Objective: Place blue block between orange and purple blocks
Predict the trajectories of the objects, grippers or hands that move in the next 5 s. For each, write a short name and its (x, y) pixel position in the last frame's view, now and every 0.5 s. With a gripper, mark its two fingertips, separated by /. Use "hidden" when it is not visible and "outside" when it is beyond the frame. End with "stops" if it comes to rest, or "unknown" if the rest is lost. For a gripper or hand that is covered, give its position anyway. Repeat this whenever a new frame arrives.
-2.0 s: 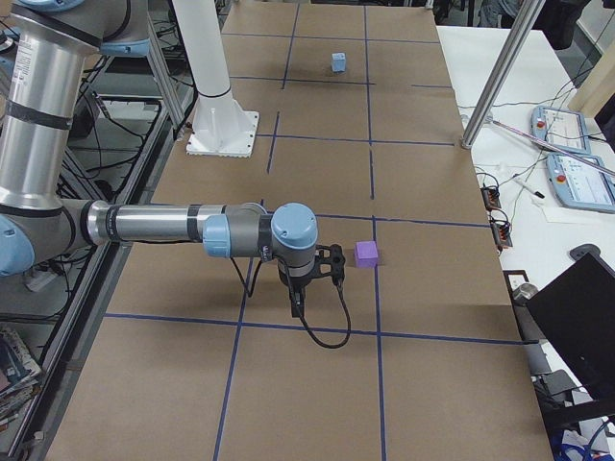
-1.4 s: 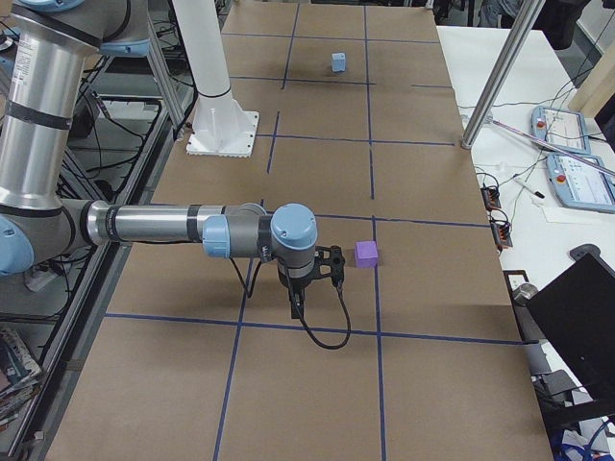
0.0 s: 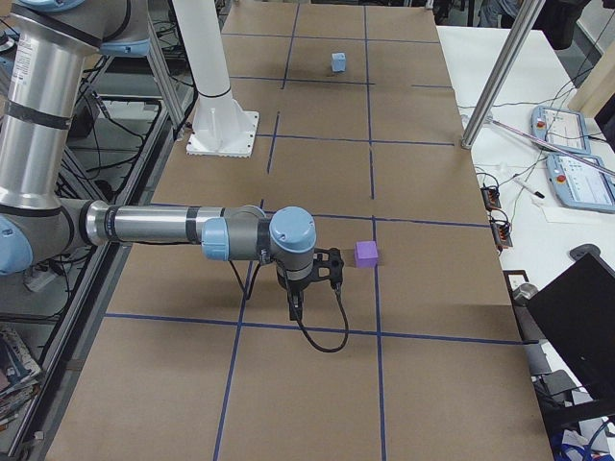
light blue block: (338, 62) (338, 62) (338, 62) (338, 62) (339, 63) (340, 64) (342, 65) (343, 69) (343, 84) (342, 102) (341, 125)
robot's left gripper: outside outside/(339, 1) (342, 12)/(340, 19) (335, 39)/(336, 47) (333, 55)/(334, 64) (340, 60)/(341, 69) (342, 63)/(343, 71) (350, 68)/(351, 73) (352, 86)/(351, 91) (349, 111)/(348, 117) (347, 129)/(346, 136)

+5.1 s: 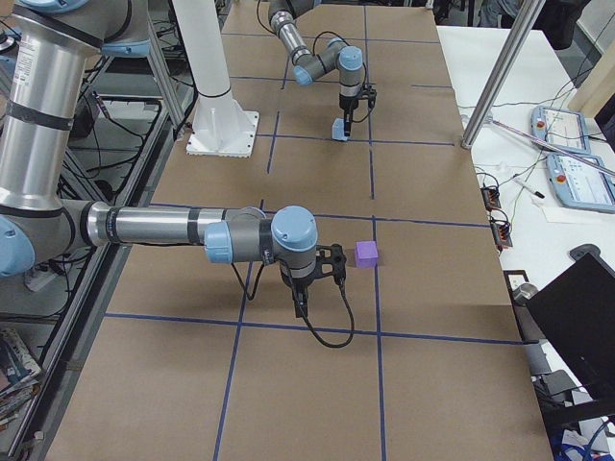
robot's left gripper: (347, 131)/(347, 139) (348, 132)/(347, 141) (352, 120)/(352, 132) (348, 96)/(347, 107) (340, 67)/(338, 75) (336, 48)/(332, 57) stops
robot's right gripper: (299, 278)/(302, 310) (299, 276)/(302, 309) (314, 250)/(314, 280) (337, 194)/(331, 219) (338, 149)/(329, 168) (337, 127)/(328, 142) (344, 124)/(336, 138) (344, 125)/(338, 139) (344, 128)/(338, 142) stops

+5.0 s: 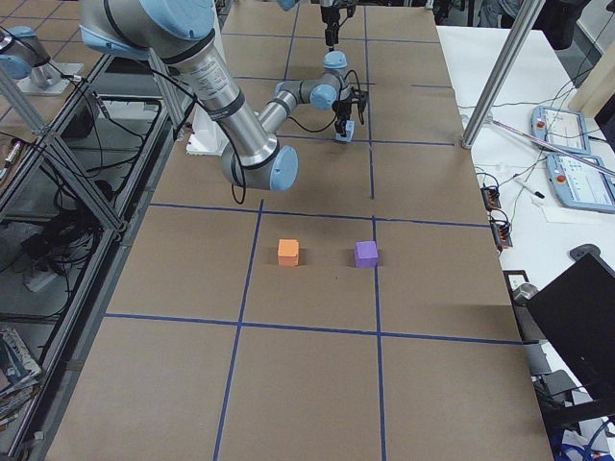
light blue block: (345, 132) (334, 169) (323, 206) (315, 238) (319, 244) (322, 248) stops
robot's left gripper: (336, 46)/(332, 56) (336, 46)/(332, 56) (336, 46)/(332, 56) (336, 46)/(332, 55) (335, 46)/(331, 55) (335, 46)/(331, 55) (335, 45)/(331, 55) (336, 45)/(332, 55) (336, 45)/(332, 55) (335, 45)/(331, 54) (337, 34)/(330, 44)
robot's right gripper: (347, 130)/(343, 139) (335, 152)/(331, 164) (317, 203)/(316, 215) (315, 233)/(314, 247) (320, 239)/(319, 253) (322, 244)/(321, 258) (325, 245)/(324, 259) (326, 245)/(325, 259) (327, 244)/(326, 261) (331, 238)/(330, 261) (332, 242)/(330, 269)

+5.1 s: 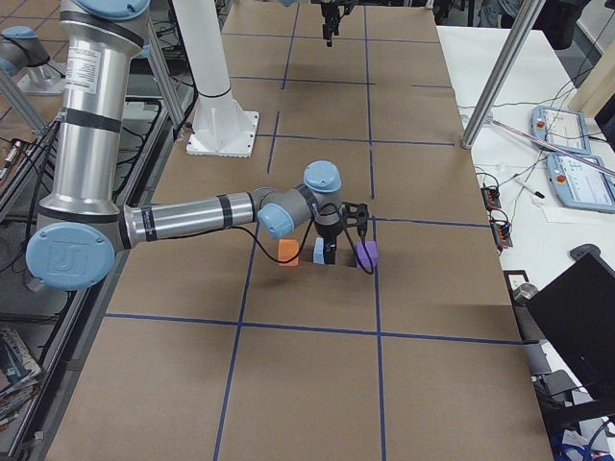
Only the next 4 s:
robot's left gripper: (339, 30)/(331, 40) (342, 12)/(334, 21) (343, 7)/(336, 14) (341, 1)/(336, 8) outside/(336, 1) stops
robot's right gripper: (329, 248)/(327, 276) (311, 280)/(312, 312) (299, 294)/(301, 328) (293, 296)/(295, 331) (295, 289)/(298, 323) (300, 278)/(303, 311) stops

